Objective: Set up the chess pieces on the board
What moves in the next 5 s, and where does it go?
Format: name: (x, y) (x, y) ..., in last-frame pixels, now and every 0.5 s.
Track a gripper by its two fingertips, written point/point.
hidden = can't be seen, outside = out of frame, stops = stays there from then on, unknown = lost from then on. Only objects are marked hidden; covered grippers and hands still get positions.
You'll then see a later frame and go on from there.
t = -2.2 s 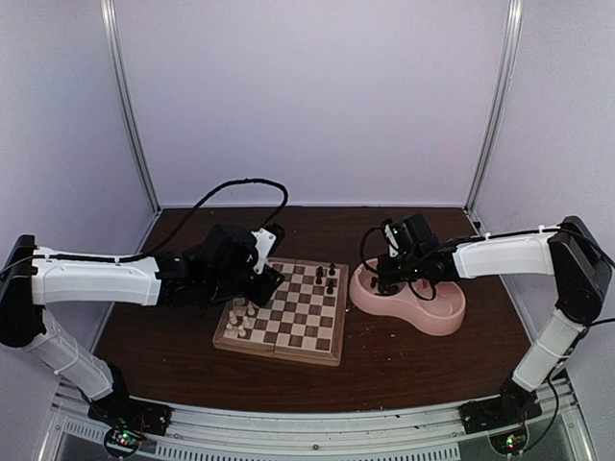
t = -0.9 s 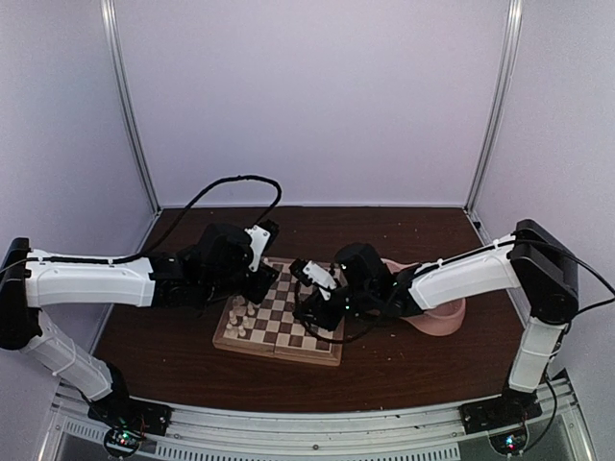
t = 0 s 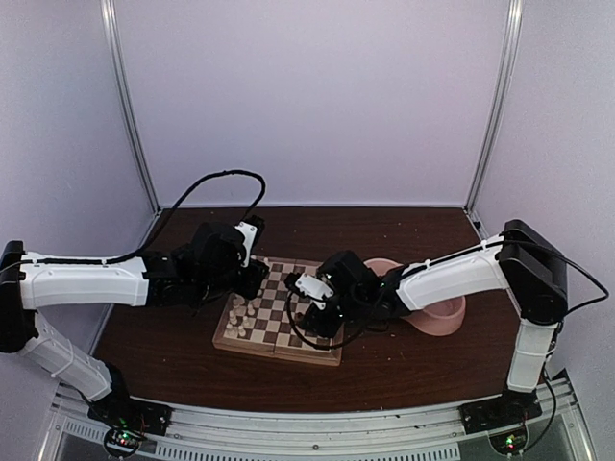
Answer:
small dark brown chess piece: (299, 318) (301, 318) (301, 319) (304, 322) (305, 320) (304, 312) (304, 300) (300, 296) (293, 291) (293, 286) (294, 286)
tall dark brown chess piece: (301, 316) (303, 316) (303, 317) (306, 320) (307, 317) (307, 310) (307, 298) (304, 291) (298, 287) stops
left gripper: (268, 268)/(264, 275) (269, 269)/(265, 276) (271, 271)/(268, 278) (269, 272)/(266, 279) (275, 276)/(273, 282) (288, 281)/(286, 285) (298, 286)/(296, 291) (278, 279)/(286, 292) (284, 282)/(287, 299) (290, 286)/(291, 300) (293, 288)/(293, 297)
right gripper: (300, 320)/(303, 326) (302, 319)/(305, 325) (304, 321)/(307, 327) (306, 324)/(309, 329) (307, 320)/(310, 326) (307, 312)/(309, 318) (310, 304)/(311, 310) (308, 296)/(309, 302) (302, 293)/(303, 300) (304, 289)/(305, 296) (305, 289)/(306, 296)

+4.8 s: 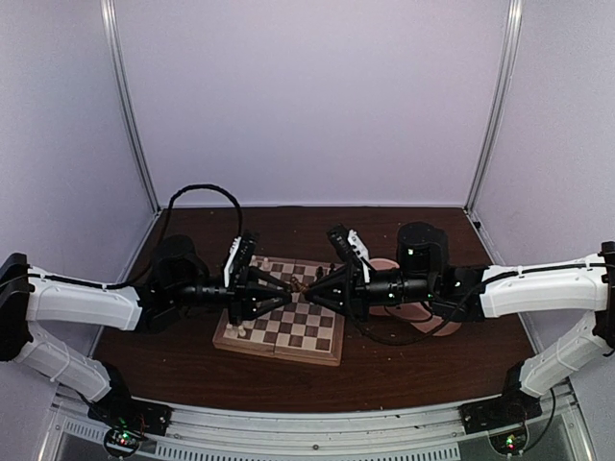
small dark brown chess piece: (294, 286) (295, 286) (299, 274) (304, 290) hidden hidden hidden hidden hidden hidden hidden
tall dark brown chess piece: (300, 284) (301, 283) (324, 268) (348, 261) (359, 256) (375, 250) (379, 248) (380, 248) (380, 248) (380, 248) hidden
left gripper: (292, 287)/(292, 299) (294, 290)/(294, 295) (299, 277)/(298, 283) (306, 289)/(303, 294) (295, 308)/(290, 312) (290, 317)/(286, 318) (293, 323)/(288, 324) stops
right gripper: (305, 289)/(306, 296) (306, 288)/(307, 295) (326, 274)/(327, 280) (347, 267)/(348, 272) (358, 261)/(359, 266) (374, 256)/(375, 261) (379, 254)/(380, 259) (380, 254)/(381, 258) (380, 254)/(381, 258) (380, 254)/(381, 258) (377, 262)/(379, 267)

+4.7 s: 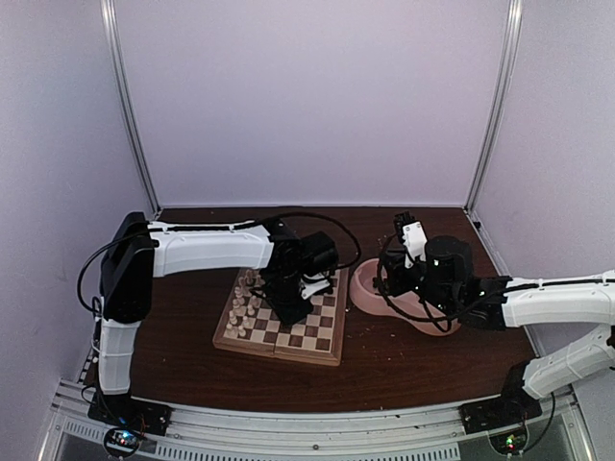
small dark brown chess piece: hidden hidden hidden hidden hidden hidden (290, 289) (307, 285) (314, 288) stops
left gripper: (291, 326)/(286, 327) (293, 328)/(288, 329) (294, 330)/(289, 331) (294, 323)/(289, 325) (294, 315)/(289, 318) (294, 305)/(290, 308) (295, 281)/(294, 286) (312, 277)/(311, 282) (319, 280)/(318, 285) stops
right gripper: (380, 254)/(381, 258) (375, 269)/(378, 275) (371, 285)/(376, 292) (368, 280)/(373, 290) (365, 274)/(371, 287) (357, 274)/(362, 288) (321, 301)/(321, 307) (314, 292)/(308, 305) (312, 293)/(307, 304) stops

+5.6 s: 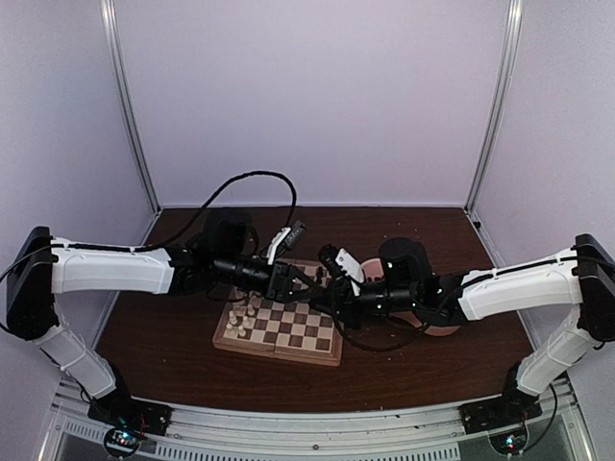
small dark brown chess piece: (318, 298) (315, 303) (310, 295) (304, 285) (306, 284) (308, 283) (310, 282) (310, 283) (311, 284) (304, 280) (301, 289)
left gripper: (325, 290)/(322, 295) (320, 296)/(318, 300) (314, 287)/(312, 292) (306, 277)/(305, 282) (308, 276)/(307, 281) (310, 275)/(309, 280) (312, 275)/(311, 279) (313, 275)/(312, 279) (314, 276)/(313, 281) (293, 266)/(292, 271) (265, 256)/(263, 263)
right gripper: (311, 299)/(309, 305) (310, 303)/(309, 309) (310, 296)/(307, 305) (309, 287)/(304, 299) (310, 285)/(306, 295) (310, 283)/(309, 292) (310, 281)/(311, 289) (310, 282)/(311, 289) (309, 285)/(310, 291) (304, 282)/(305, 287) (303, 289)/(305, 294)

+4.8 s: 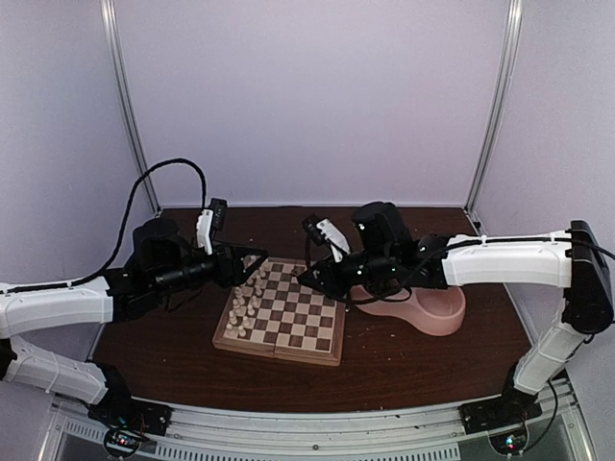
small dark brown chess piece: (295, 275) (309, 308) hidden hidden (329, 327) (329, 327) (329, 327) (329, 327) hidden hidden hidden
left gripper: (267, 252)/(266, 257) (260, 263)/(258, 270) (256, 263)/(254, 270) (256, 262)/(254, 269) (256, 261)/(254, 267) (261, 264)/(259, 271) (286, 286)/(279, 295) (320, 316)/(306, 329) (330, 328)/(316, 341) (329, 332)/(318, 342) (327, 334)/(319, 341)
right gripper: (298, 277)/(299, 281) (314, 310)/(317, 315) (328, 327)/(333, 330) (326, 326)/(333, 330) (325, 322)/(334, 327) (329, 293)/(335, 300) (344, 284)/(350, 291) (364, 283)/(371, 290) (370, 283)/(378, 288) stops

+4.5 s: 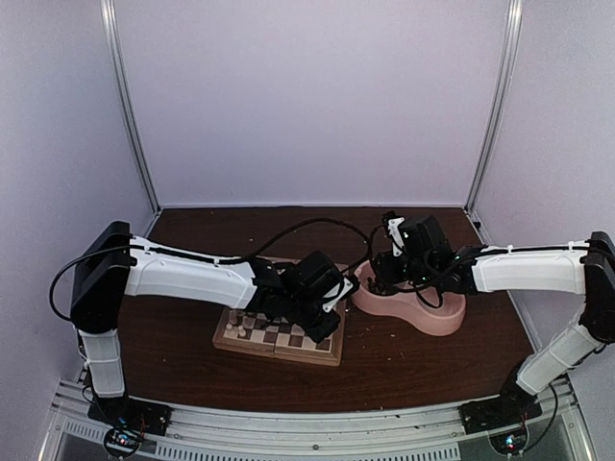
left gripper: (330, 331)/(318, 342) (328, 333)/(319, 341) (324, 334)/(318, 340) (312, 326)/(305, 332) (302, 317)/(295, 321) (302, 298)/(297, 303) (298, 287)/(295, 291) stops
right gripper: (371, 281)/(379, 287) (371, 281)/(379, 287) (371, 281)/(379, 287) (375, 273)/(382, 281) (377, 269)/(384, 278) (370, 281)/(379, 288) (366, 286)/(377, 291) (369, 280)/(379, 286) (366, 278)/(376, 283) (365, 283)/(376, 289) (380, 283)/(389, 290)

